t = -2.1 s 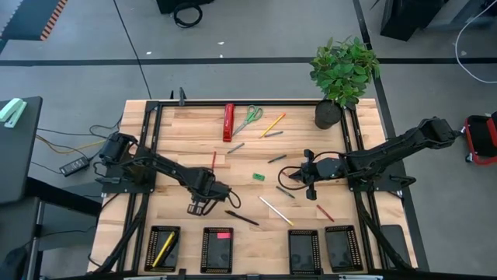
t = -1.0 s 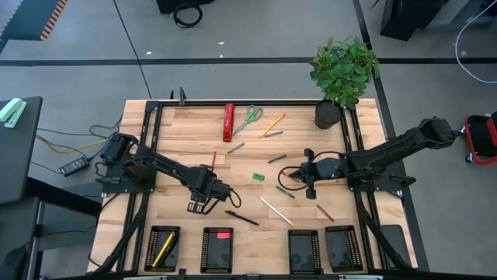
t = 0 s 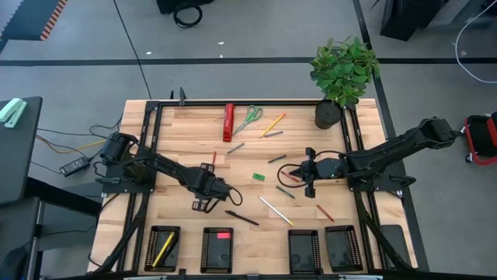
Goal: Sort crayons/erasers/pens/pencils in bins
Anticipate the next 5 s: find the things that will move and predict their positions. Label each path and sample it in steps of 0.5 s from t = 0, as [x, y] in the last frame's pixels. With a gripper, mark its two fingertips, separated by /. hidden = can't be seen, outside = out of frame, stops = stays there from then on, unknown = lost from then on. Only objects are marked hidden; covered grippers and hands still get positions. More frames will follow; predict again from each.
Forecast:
robot's left gripper: [209, 185]/[208, 191] [211, 195]/[211, 196] [226, 216]/[226, 218] [227, 243]/[227, 244] [226, 247]/[226, 252] [231, 236]/[232, 247] [249, 207]/[249, 214] [251, 193]/[251, 196] [253, 178]/[253, 180] [254, 166]/[254, 168] [252, 175]/[252, 176]
robot's right gripper: [290, 174]/[290, 173] [290, 174]/[290, 173] [289, 174]/[289, 173] [288, 175]/[289, 174] [289, 176]/[289, 175] [289, 178]/[289, 178] [288, 178]/[288, 177] [289, 176]/[289, 173] [276, 182]/[276, 175] [267, 179]/[268, 172] [264, 178]/[265, 171]

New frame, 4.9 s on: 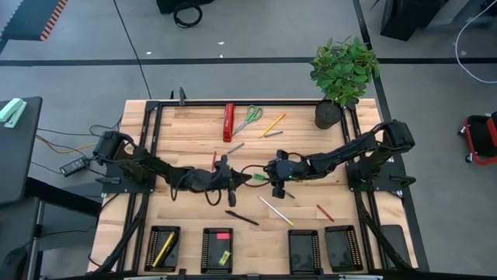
green eraser: [259, 177] [259, 177] [259, 177] [259, 177] [259, 177] [259, 177] hidden hidden hidden [236, 216] [223, 239]
robot's left gripper: [252, 175]/[252, 176] [252, 176]/[252, 177] [252, 172]/[252, 173] [253, 158]/[254, 161] [252, 153]/[253, 156] [249, 167]/[249, 170] [246, 176]/[246, 179] [245, 178]/[245, 180] [240, 174]/[240, 175] [229, 154]/[230, 156] [233, 155]/[233, 156]
robot's right gripper: [264, 178]/[265, 171] [264, 177]/[266, 170] [264, 176]/[265, 169] [264, 174]/[267, 168] [263, 174]/[266, 168] [258, 176]/[260, 170] [258, 180]/[261, 173] [259, 182]/[260, 178] [254, 190]/[254, 189] [237, 216]/[237, 215] [224, 247]/[223, 246]

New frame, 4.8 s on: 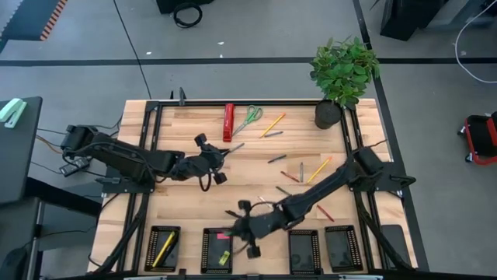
green eraser: [228, 233] [217, 250] [218, 250] [218, 245] stops
robot's left gripper: [230, 150]/[230, 151] [235, 174]/[235, 175] [224, 192]/[225, 193] [220, 190]/[220, 192] [220, 175]/[221, 176] [230, 161]/[230, 162] [236, 160]/[237, 161] [236, 172]/[236, 172] [237, 159]/[237, 159] [242, 157]/[242, 157] [243, 162]/[243, 162]
robot's right gripper: [229, 235]/[228, 234] [223, 248]/[223, 246] [223, 252]/[223, 250] [221, 247]/[221, 243] [223, 251]/[221, 241] [241, 227]/[241, 217] [281, 200]/[284, 191] [290, 189]/[293, 182] [287, 193]/[289, 186] [285, 196]/[288, 189] [285, 197]/[288, 190]

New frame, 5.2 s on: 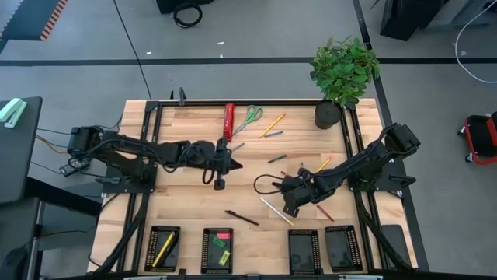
dark green crayon: hidden hidden hidden hidden hidden [285, 192] hidden hidden hidden hidden [304, 241]
robot's left gripper: [243, 167]/[243, 168] [240, 170]/[240, 171] [239, 171]/[239, 171] [238, 189]/[237, 193] [241, 182]/[239, 190] stops
robot's right gripper: [286, 197]/[289, 190] [286, 195]/[290, 189] [287, 195]/[290, 188] [285, 192]/[288, 185] [285, 193]/[288, 187] [287, 190]/[292, 184] [288, 193]/[292, 187] [288, 193]/[292, 187] [289, 195]/[289, 193] [287, 203]/[288, 202] [299, 233]/[300, 231]

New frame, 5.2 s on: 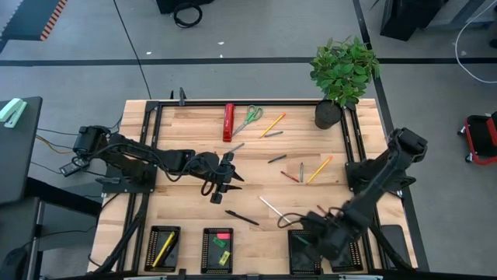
dark green crayon: [304, 241] [305, 246] [299, 253] [297, 257] stops
white pencil with yellow end: [276, 211] [276, 211] [276, 211] [276, 211] [276, 211] [276, 211] hidden hidden [287, 205] stops
robot's right gripper: [310, 247]/[311, 245] [310, 251]/[311, 250] [307, 250]/[311, 247] [295, 234]/[300, 229] [284, 217]/[288, 212] [283, 216]/[286, 210] [276, 214]/[280, 208] [278, 210]/[278, 209] [292, 198]/[293, 198] [291, 199]/[293, 198] [291, 203]/[296, 199]

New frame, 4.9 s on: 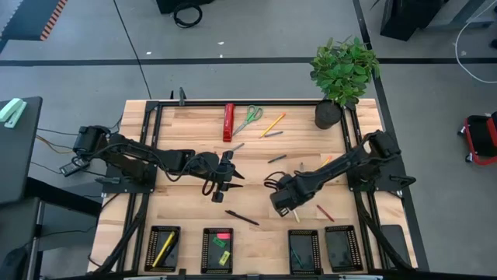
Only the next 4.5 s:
white pencil with yellow end: [291, 204] [291, 204] [293, 204] [298, 202] [319, 214] [330, 228] [338, 241] [335, 245] stops
robot's right gripper: [291, 203]/[297, 200] [289, 202]/[293, 199] [289, 201]/[291, 200] [292, 200]/[293, 199] [317, 206]/[318, 205] [335, 232]/[337, 231] [338, 239]/[339, 238] [336, 241]/[338, 240] [336, 238]/[341, 234] [320, 213]/[324, 208]

